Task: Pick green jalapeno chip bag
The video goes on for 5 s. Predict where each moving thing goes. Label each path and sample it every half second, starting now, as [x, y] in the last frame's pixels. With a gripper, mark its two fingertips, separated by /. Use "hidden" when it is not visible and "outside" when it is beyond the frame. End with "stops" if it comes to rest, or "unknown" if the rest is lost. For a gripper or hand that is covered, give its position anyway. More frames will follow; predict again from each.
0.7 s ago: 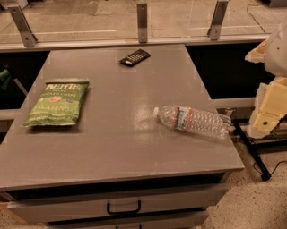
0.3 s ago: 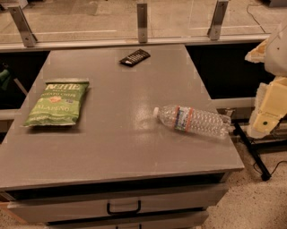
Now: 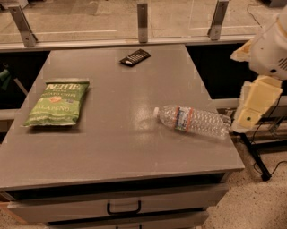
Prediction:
green jalapeno chip bag: [59, 103] [59, 103] [59, 103] [59, 103] [59, 103] [59, 103] [59, 103] [59, 103] [58, 100] [59, 90] [63, 69]
robot gripper with yellow fingers: [238, 129]/[232, 57] [183, 113]/[179, 46] [150, 103]/[149, 39] [128, 97]/[131, 34] [98, 92]/[102, 34] [73, 93]/[77, 39] [61, 101]/[68, 53] [61, 107]/[70, 65] [61, 103]/[69, 77] [62, 89]/[68, 76] [65, 64]/[70, 52]

